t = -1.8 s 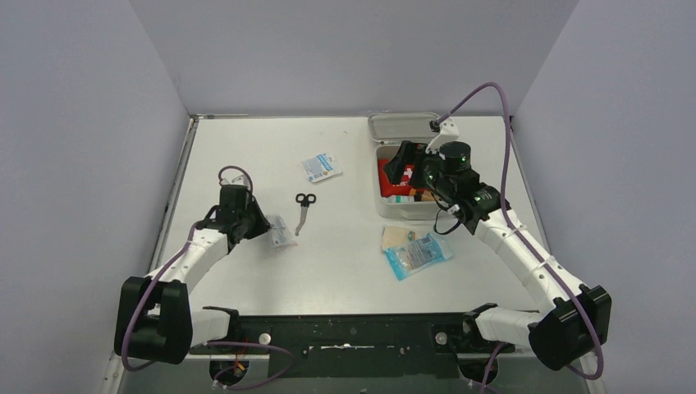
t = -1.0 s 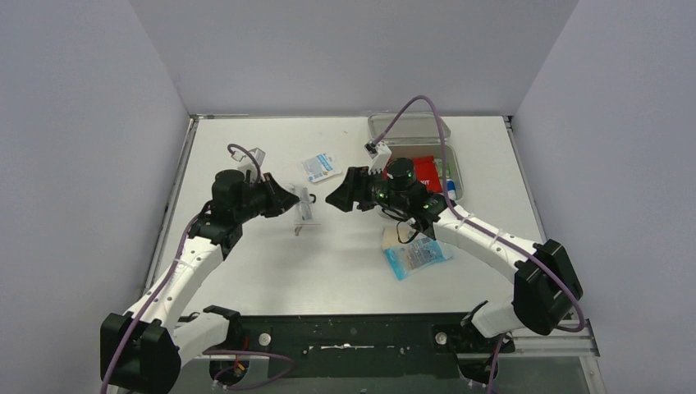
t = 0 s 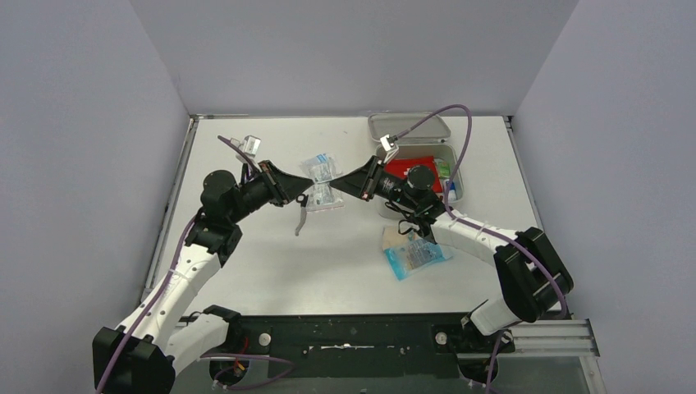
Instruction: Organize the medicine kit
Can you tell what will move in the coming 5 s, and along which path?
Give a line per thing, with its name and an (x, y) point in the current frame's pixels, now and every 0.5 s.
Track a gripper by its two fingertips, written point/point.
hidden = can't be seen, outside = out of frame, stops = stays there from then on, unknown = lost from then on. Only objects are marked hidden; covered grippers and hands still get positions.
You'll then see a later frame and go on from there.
small clear packet of wipes: (324, 195) (364, 177) (393, 168) (394, 178) (397, 181) (400, 186) (400, 182) (401, 177) (395, 170) stops
left gripper: (314, 184)/(314, 181) (315, 194)/(283, 167) (308, 206)/(289, 178) (301, 216)/(290, 186) (300, 214)/(285, 183) (299, 211)/(283, 181) stops
right gripper: (329, 182)/(331, 185) (369, 167)/(370, 170) (395, 161)/(397, 164) (395, 169)/(398, 172) (398, 172)/(404, 177) (400, 176)/(413, 182) (402, 177)/(413, 182) (403, 172)/(408, 175) (397, 165)/(401, 169) (391, 168)/(402, 177) (400, 169)/(413, 177)

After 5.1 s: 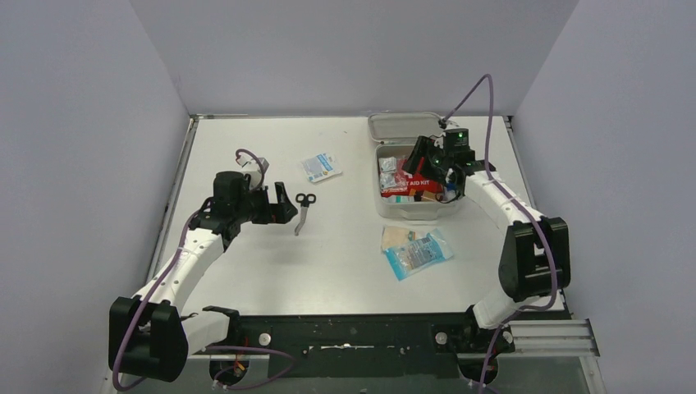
large clear bag with blue ends: (418, 256) (418, 256) (418, 256) (417, 255) (418, 253) (427, 248) (431, 227) (431, 182) (436, 162) (424, 164) (421, 166)
right gripper: (402, 169)/(416, 177) (415, 209)/(427, 218) (422, 245)/(435, 265) (419, 253)/(431, 269) (422, 252)/(427, 260) (433, 246)/(436, 251) (438, 231)/(441, 236) (435, 192)/(438, 196) (436, 172)/(440, 174) (426, 173)/(430, 176) (422, 174)/(426, 178)

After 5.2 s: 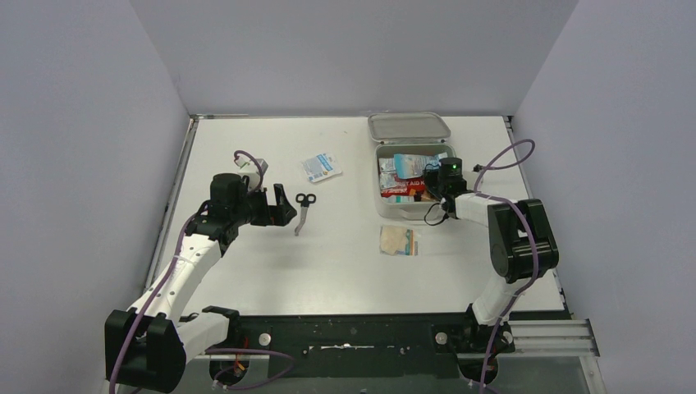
white and blue gauze packet: (321, 167) (321, 167) (321, 167) (321, 167) (321, 167) (321, 167) (322, 167) (325, 166) (328, 165) (332, 170) (329, 180)
left gripper: (297, 213)/(278, 184) (295, 213)/(277, 183) (294, 212)/(276, 183) (293, 213)/(277, 182) (298, 194)/(283, 163) (308, 169)/(288, 142) (315, 162)/(291, 140) (316, 160)/(300, 147) (317, 159)/(310, 154) (319, 164)/(317, 161) (318, 169)/(318, 166)
right gripper: (422, 174)/(426, 178) (418, 168)/(425, 175) (415, 162)/(424, 172) (412, 168)/(423, 177) (408, 160)/(426, 174) (406, 154)/(429, 170) (409, 152)/(434, 170) (409, 149)/(434, 167) (409, 146)/(434, 164) (402, 152)/(425, 168) (386, 168)/(403, 180)

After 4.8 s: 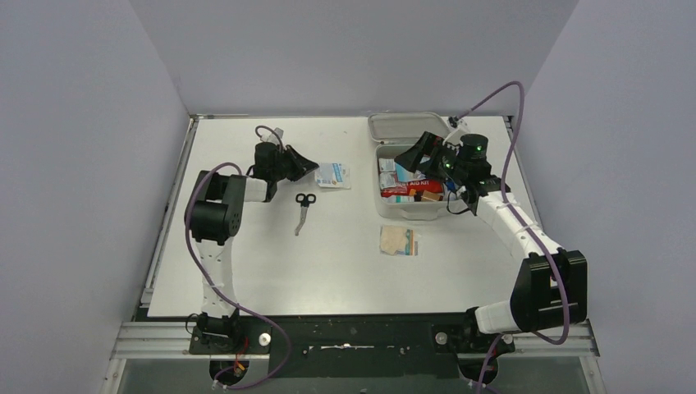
white and blue gauze packet: (333, 175) (326, 186) (332, 200) (333, 216) (341, 237) (346, 244) (348, 239) hidden hidden hidden hidden
left gripper: (319, 167)/(319, 164) (317, 173)/(317, 169) (329, 183)/(328, 179) (332, 200)/(332, 196) (341, 221)/(342, 218) (343, 225)/(344, 221) (336, 217)/(338, 211) (326, 214)/(323, 203) (312, 213)/(300, 192) (301, 212)/(283, 184) (300, 213)/(282, 185)
right gripper: (395, 160)/(414, 172) (377, 177)/(391, 189) (372, 194)/(389, 205) (366, 203)/(389, 215) (352, 223)/(379, 230) (349, 226)/(371, 231) (347, 223)/(354, 227) (359, 209)/(362, 212) (378, 188)/(382, 190) (394, 171)/(398, 174) (397, 173)/(401, 175)

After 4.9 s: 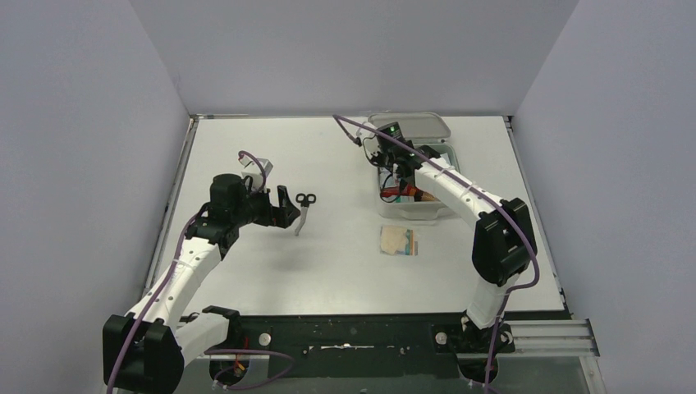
white and blue gauze packet: hidden (417, 175) (410, 182) (406, 186) (405, 187) stops
right gripper: (395, 174)/(399, 176) (410, 168)/(414, 169) (406, 177)/(411, 178) (396, 183)/(401, 184) (393, 185)/(397, 186) (392, 183)/(397, 185) (392, 189)/(405, 187) (390, 189)/(409, 186) (394, 183)/(411, 182) (402, 177)/(416, 177) (400, 188)/(413, 189)

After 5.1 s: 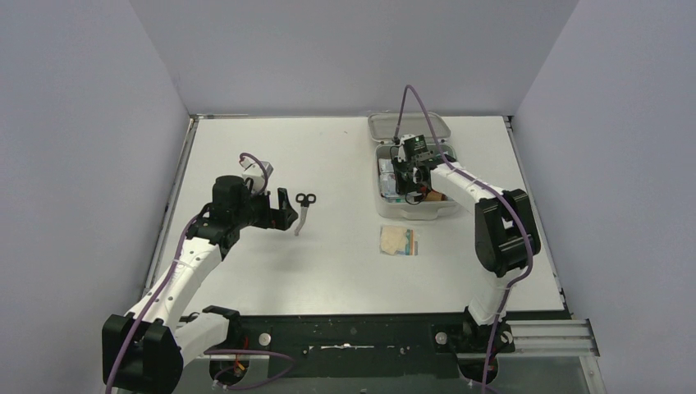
right gripper: (399, 193)/(412, 194) (400, 193)/(413, 193) (399, 194)/(412, 194) (396, 195)/(410, 195) (397, 190)/(412, 190) (402, 187)/(418, 186) (391, 214)/(409, 215) (380, 241)/(399, 243) (378, 249)/(396, 252) stops

